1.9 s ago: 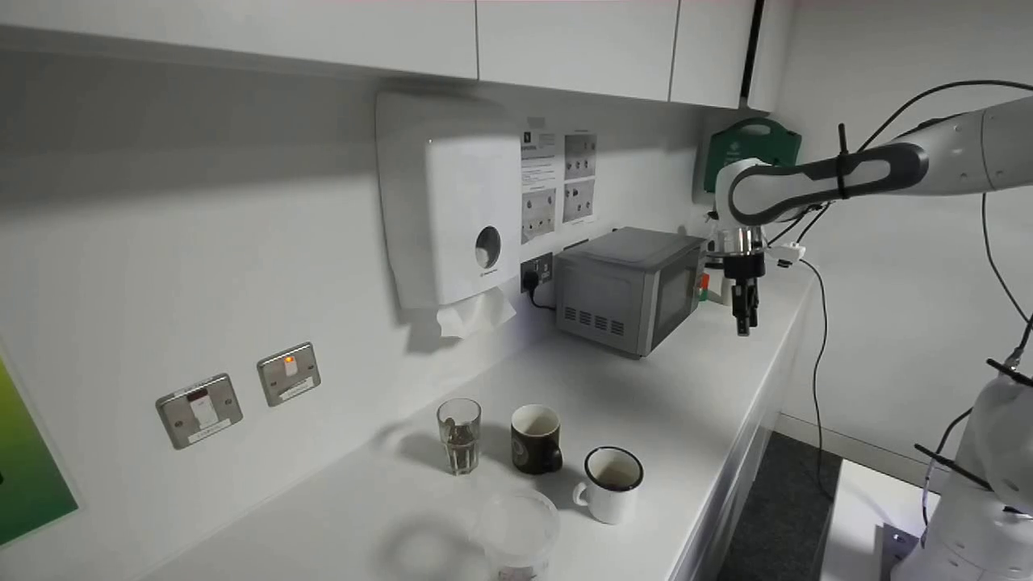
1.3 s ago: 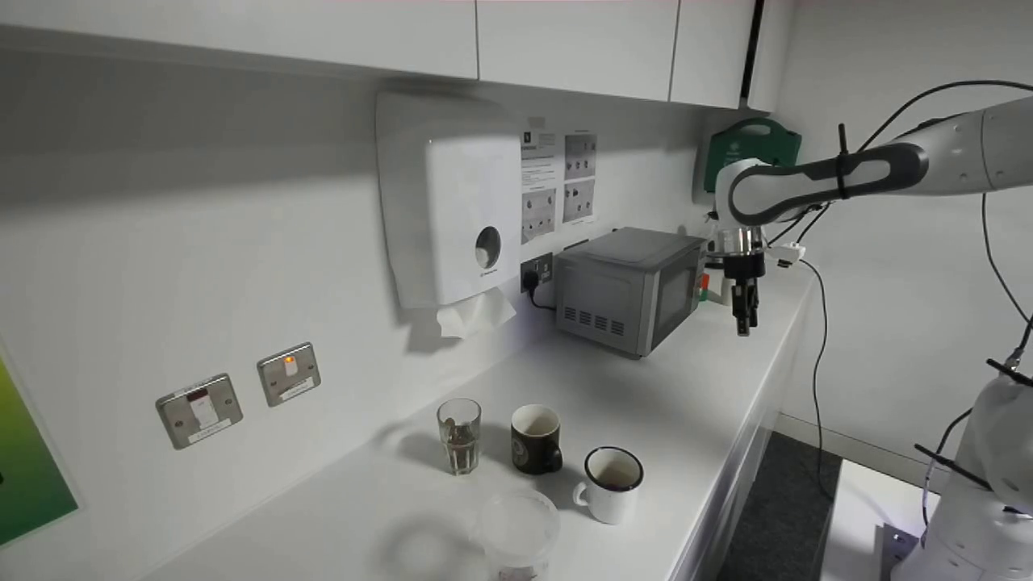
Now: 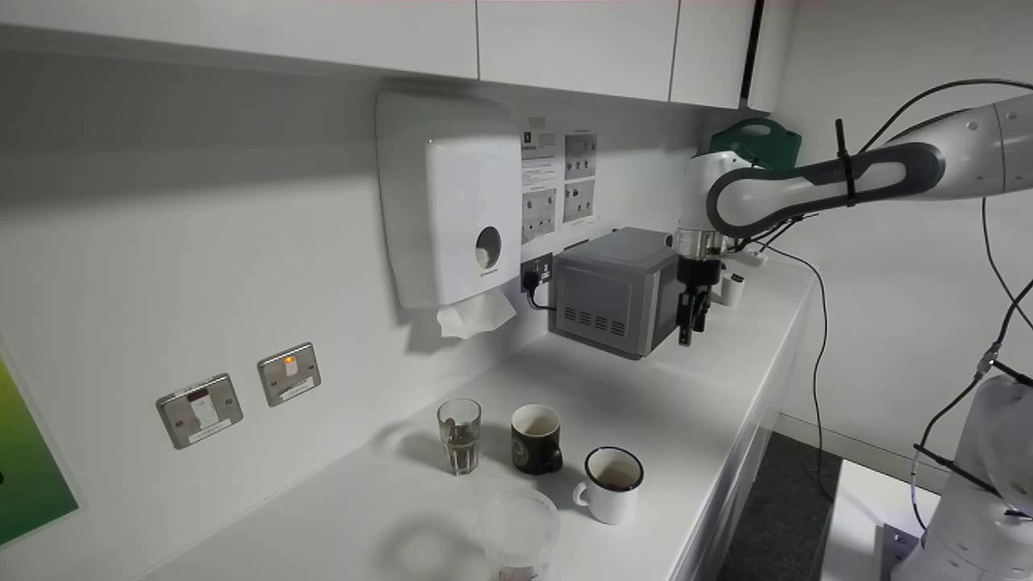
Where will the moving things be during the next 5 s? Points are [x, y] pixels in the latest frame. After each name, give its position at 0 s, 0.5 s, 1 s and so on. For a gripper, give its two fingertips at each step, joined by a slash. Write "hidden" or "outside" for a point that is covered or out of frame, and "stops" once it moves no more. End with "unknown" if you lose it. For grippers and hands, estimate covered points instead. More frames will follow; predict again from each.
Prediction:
gripper: [697, 331]/[684, 345] [688, 341]/[677, 360] [689, 341]/[677, 360] [689, 341]/[677, 360] [689, 341]/[677, 360] [689, 341]/[677, 360] [674, 365]/[659, 387] [636, 387]/[616, 414] [614, 411]/[591, 438] [595, 416]/[564, 441] [590, 440]/[554, 471]

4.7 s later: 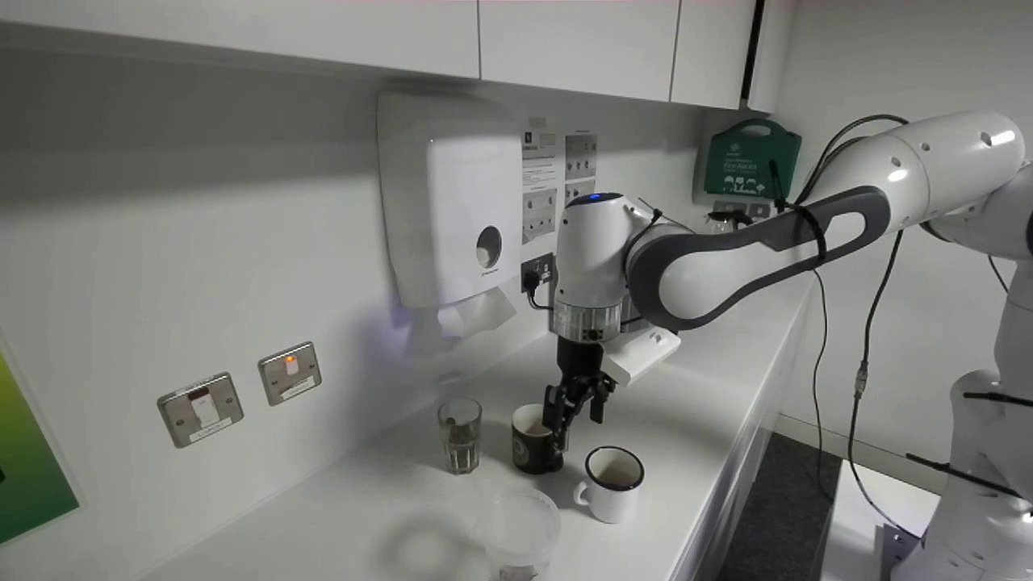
clear plastic cup: [518, 541] [518, 541] [518, 541] [518, 541] [523, 537] [533, 530] [535, 524] [536, 516] [536, 509] stops
gripper: [593, 421]/[559, 448] [583, 450]/[546, 483] [554, 471]/[515, 507] [556, 475]/[520, 514] [560, 485]/[537, 512] [556, 497]/[552, 501] [556, 488]/[553, 491] [555, 481]/[553, 483] [555, 474]/[553, 476] [564, 457]/[544, 477] [574, 437]/[537, 468]

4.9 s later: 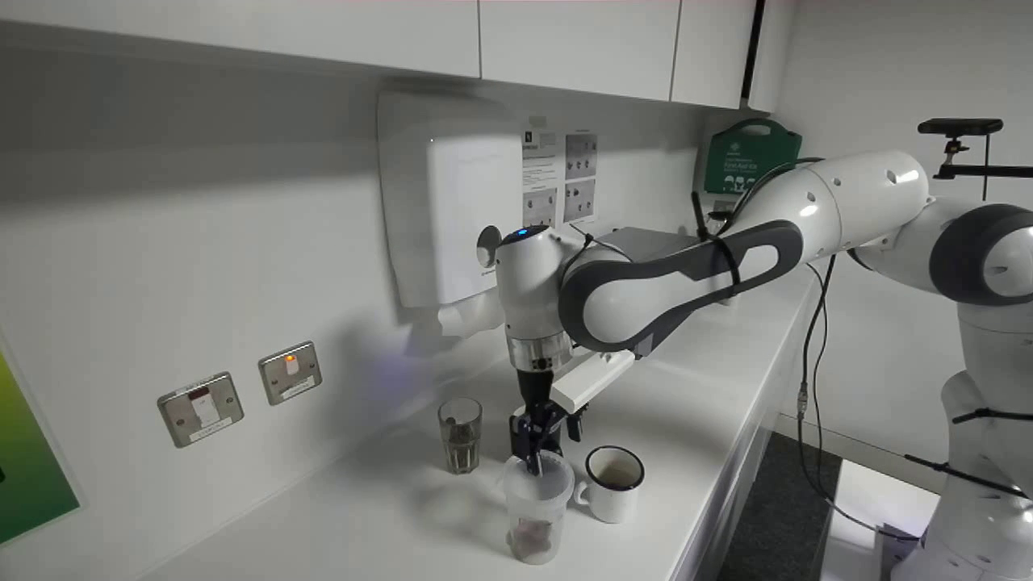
gripper: [573, 440]/[537, 472] [597, 411]/[559, 436] [631, 421]/[595, 441] [648, 440]/[615, 458] [648, 438]/[618, 457] [641, 438]/[611, 458] [635, 444]/[605, 464] [632, 453]/[604, 473] [628, 466]/[615, 476] [625, 472]/[623, 473] [631, 464]/[629, 466]

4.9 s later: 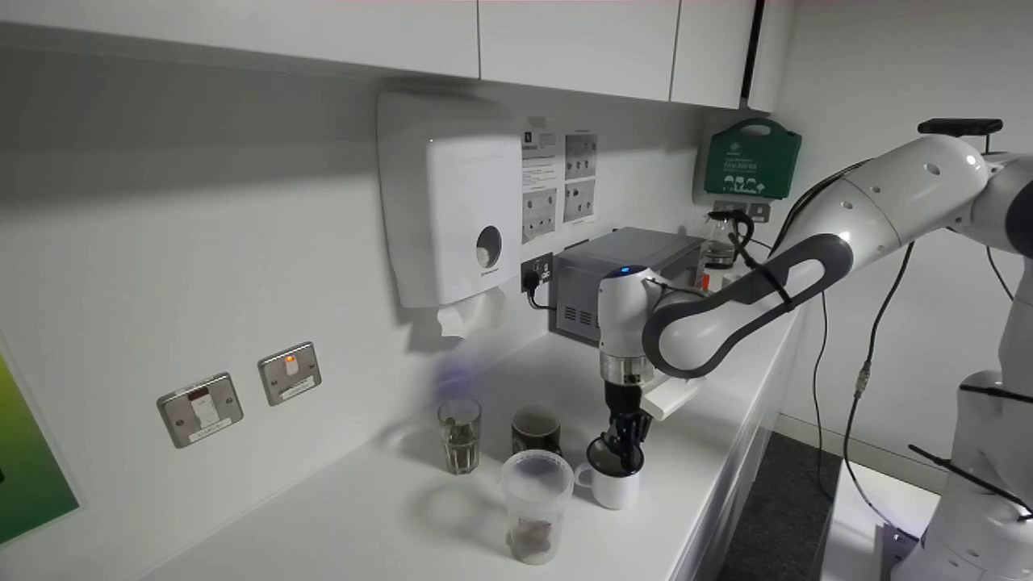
white mug with dark rim: [612, 471] [612, 449] [595, 427] [570, 406] [556, 391] [557, 385] [552, 395] [546, 404] [539, 400] [539, 409] [539, 417]
gripper: [628, 468]/[627, 469] [629, 444]/[627, 445] [615, 426]/[612, 427] [594, 407]/[590, 408] [575, 392]/[572, 392] [580, 386]/[577, 386] [583, 397]/[579, 397] [574, 403]/[570, 404] [565, 390]/[562, 391] [565, 395]/[561, 396] [572, 404]/[569, 406]

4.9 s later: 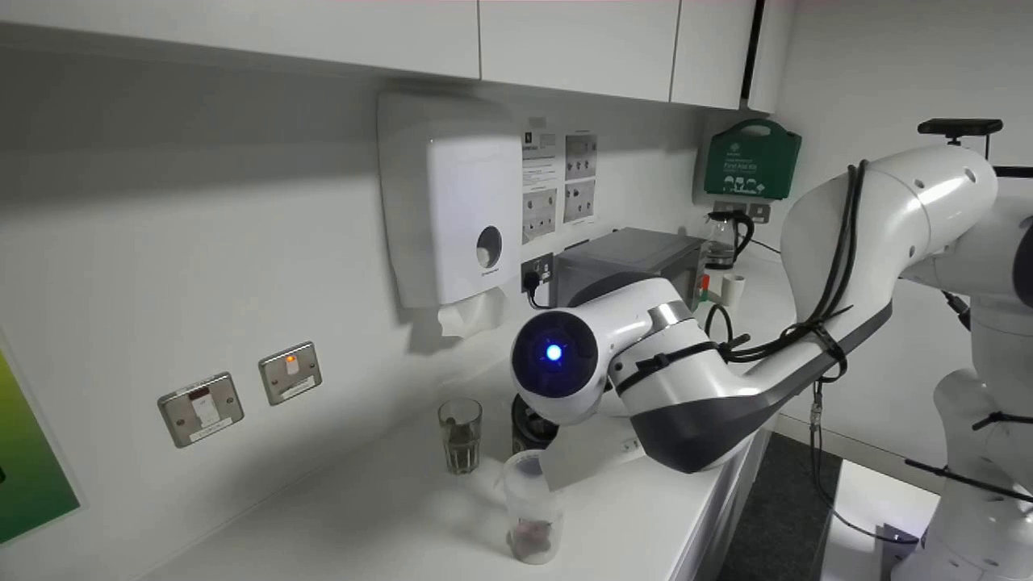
white mug with dark rim: [539, 416] [539, 418] hidden hidden hidden hidden hidden hidden [531, 466] hidden hidden
gripper: [569, 401]/[565, 403] [583, 404]/[580, 406] [596, 395]/[592, 396] [593, 394]/[590, 395] [589, 394]/[586, 395] [584, 390]/[581, 391] [581, 384]/[577, 386] [573, 391]/[570, 393] [562, 445]/[559, 447] [548, 440]/[544, 442] [547, 427]/[543, 429]

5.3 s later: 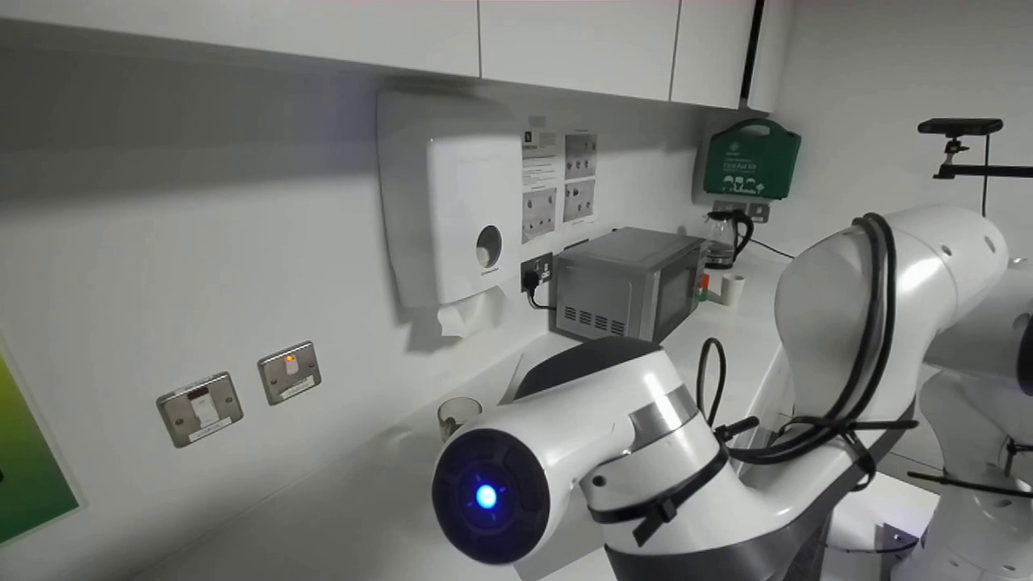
white mug with dark rim: hidden hidden hidden hidden hidden hidden hidden hidden [526, 418] [537, 431] [545, 430]
gripper: [547, 429]/[543, 431] [547, 434]/[543, 436] [547, 434]/[543, 436] [547, 434]/[543, 436] [547, 434]/[543, 436] [547, 448]/[543, 450] [547, 448]/[543, 450] [549, 416]/[545, 417] [560, 395]/[556, 396] [570, 405]/[567, 407] [583, 401]/[579, 403]

